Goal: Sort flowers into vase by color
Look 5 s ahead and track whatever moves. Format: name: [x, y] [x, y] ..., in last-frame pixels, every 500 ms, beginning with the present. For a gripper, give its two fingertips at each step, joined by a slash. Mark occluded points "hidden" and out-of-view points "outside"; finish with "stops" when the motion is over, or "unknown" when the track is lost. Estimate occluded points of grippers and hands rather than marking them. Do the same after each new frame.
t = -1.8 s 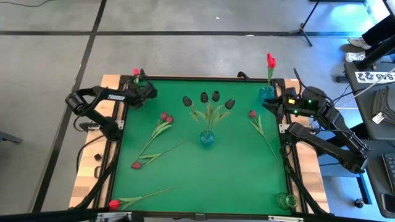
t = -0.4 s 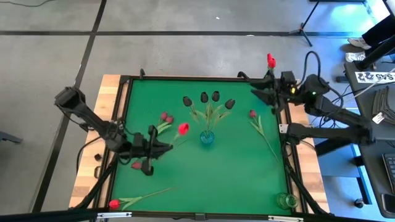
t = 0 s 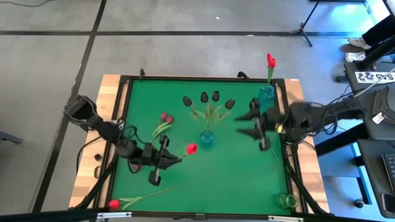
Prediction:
red tulip: [180, 157] [202, 171] [208, 166] [223, 160] [239, 153] [261, 127] [288, 89] [294, 75] [286, 78] [280, 80] [276, 78]
robot's left gripper: [181, 160]/[181, 160] [198, 172]/[198, 172] [203, 169]/[203, 169] [204, 167]/[203, 168] [187, 167]/[187, 176] [177, 181]/[176, 190] [178, 180]/[177, 188] [186, 173]/[185, 181] [189, 175]/[187, 182] stops
robot's right gripper: [236, 131]/[234, 121] [219, 175]/[217, 164] [213, 174]/[210, 162] [212, 166]/[212, 166] [218, 163]/[217, 162] [254, 117]/[254, 117] [292, 75]/[292, 75] [303, 65]/[303, 65] [291, 68]/[291, 68] [287, 68]/[287, 68] [278, 65]/[278, 65]

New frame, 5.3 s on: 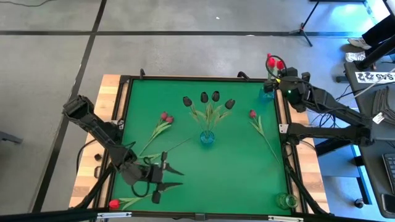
red tulip: [141, 197] [141, 197] [141, 197] [141, 197] [141, 197] [141, 197] [139, 195] [179, 184] [186, 186] [193, 186] [200, 185]
robot's left gripper: [185, 175]/[183, 183] [174, 148]/[174, 155] [152, 135]/[156, 139] [144, 160]/[148, 165] [126, 193]/[130, 200] [122, 198]/[126, 205] [133, 196]/[133, 197] [170, 178]/[170, 178] [173, 184]/[173, 184] [176, 176]/[176, 176] [186, 188]/[186, 188]
robot's right gripper: [279, 71]/[279, 71] [277, 75]/[281, 75] [271, 81]/[283, 77] [276, 88]/[284, 83] [276, 89]/[284, 84] [276, 89]/[284, 84] [277, 87]/[285, 81] [278, 95]/[282, 85] [273, 103]/[271, 92] [257, 113]/[253, 102] [246, 141]/[241, 128]

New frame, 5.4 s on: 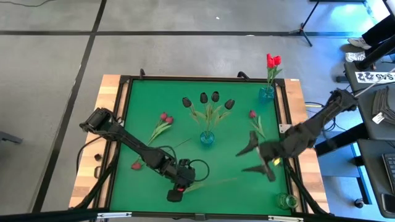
red tulip: [205, 184] [208, 180] [211, 179] [215, 175] [220, 168] [225, 161] [249, 119] [273, 77] [281, 70] [281, 66] [279, 65]
robot's left gripper: [190, 187]/[190, 187] [198, 177]/[197, 179] [192, 171]/[191, 177] [191, 169]/[190, 174] [187, 160]/[186, 165] [164, 157]/[164, 163] [168, 161]/[168, 166] [177, 151]/[177, 156] [188, 145]/[188, 149] [193, 137]/[194, 141] [194, 134]/[195, 139]
robot's right gripper: [241, 171]/[236, 156] [225, 177]/[223, 164] [214, 179]/[213, 168] [206, 182]/[205, 174] [205, 178]/[205, 176] [210, 173]/[210, 172] [257, 104]/[257, 104] [269, 72]/[270, 72] [285, 66]/[285, 66] [284, 61]/[284, 61] [283, 60]/[283, 59]

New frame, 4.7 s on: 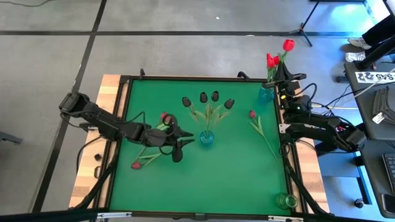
red tulip: [278, 65] [279, 64] [279, 64] [279, 65] [277, 68] [264, 87] [237, 123] [214, 153] [210, 151] stops
robot's left gripper: [194, 136]/[195, 140] [194, 134]/[195, 139] [194, 134]/[195, 139] [194, 136]/[195, 140] [194, 135]/[195, 140] [199, 143]/[199, 151] [207, 151]/[206, 159] [217, 154]/[217, 163] [222, 150]/[221, 157] [221, 154]/[221, 155] [219, 156]/[219, 156]
robot's right gripper: [281, 61]/[282, 61] [282, 60]/[283, 59] [280, 63]/[281, 63] [278, 62]/[278, 62] [284, 60]/[284, 60] [259, 83]/[259, 83] [237, 125]/[237, 124] [214, 152]/[214, 152] [210, 149]/[210, 149] [209, 150]/[210, 146] [205, 153]/[206, 146]

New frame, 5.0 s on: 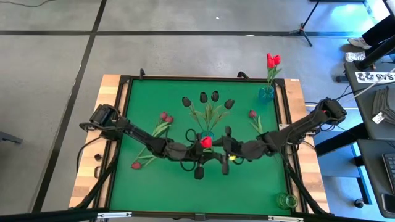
red tulip: [272, 75] [272, 75] [272, 75] [272, 75] [272, 75] [272, 75] [272, 75] [271, 78] [269, 80] [265, 86] [250, 100]
red tulip: [211, 152] [214, 152] [242, 130] [265, 98] [275, 68] [279, 68] [274, 76] [270, 85] [266, 93] [261, 102] [249, 111]
red tulip: [269, 77] [269, 77] [269, 77] [269, 77] [269, 77] [269, 77] [269, 77] [269, 77] [268, 78] [265, 83] [249, 98]
red tulip: [268, 74] [268, 74] [268, 74] [268, 74] [268, 74] [268, 74] [268, 74] [268, 74] [268, 75] [266, 81] [253, 95]
blue glass vase: [266, 94] [266, 94] [266, 94] [266, 94] [266, 94] [266, 94] [266, 94] [266, 94] [266, 95] [264, 98] [261, 104]
robot's left gripper: [219, 156]/[219, 156] [217, 160]/[217, 162] [200, 171]/[199, 178] [194, 176]/[194, 181] [197, 173]/[196, 179] stops
robot's right gripper: [205, 153]/[206, 146] [205, 153]/[205, 152] [227, 131]/[227, 131] [274, 80]/[274, 80] [278, 58]/[278, 58] [283, 56]/[283, 56] [276, 67]/[279, 67] [273, 85]/[281, 84] [266, 113]/[272, 112] [260, 124]/[265, 122] [269, 104]/[275, 102]

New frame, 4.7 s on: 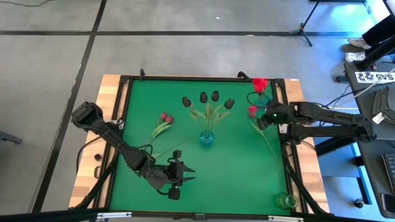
red tulip: [261, 93] [242, 105] [227, 114] [227, 114] [227, 114] [226, 114] [225, 114] [227, 112] [231, 110] [235, 107] [237, 106]
red tulip: [259, 108] [243, 112] [231, 116] [231, 116] [231, 116] [230, 115] [230, 114] [231, 114] [235, 111] [238, 109] [240, 108]
red tulip: [260, 91] [242, 102] [227, 110] [227, 110] [227, 110] [227, 110] [227, 110] [229, 110] [232, 109] [236, 107] [237, 107]
red tulip: [264, 91] [245, 98] [231, 104] [231, 104] [231, 104] [231, 104] [231, 104] [232, 104] [236, 104] [240, 103] [241, 103]
blue glass vase: [263, 102] [259, 105] hidden [260, 106] [262, 105] [261, 106] [261, 106] [262, 107] [265, 107] [268, 107] [269, 107]
robot's left gripper: [196, 172]/[195, 178] [196, 172]/[195, 178] [196, 170]/[196, 175] [187, 162]/[187, 167] [191, 148]/[191, 152] [192, 142]/[193, 146] stops
robot's right gripper: [260, 119]/[265, 117] [268, 106]/[274, 103] [250, 111]/[255, 104] [242, 109]/[245, 99] [242, 101]/[245, 92] [239, 112]/[239, 103] [238, 113]/[238, 104] [236, 113]/[236, 107] [239, 108]/[239, 107] [249, 107]/[249, 106] [248, 112]/[250, 104]

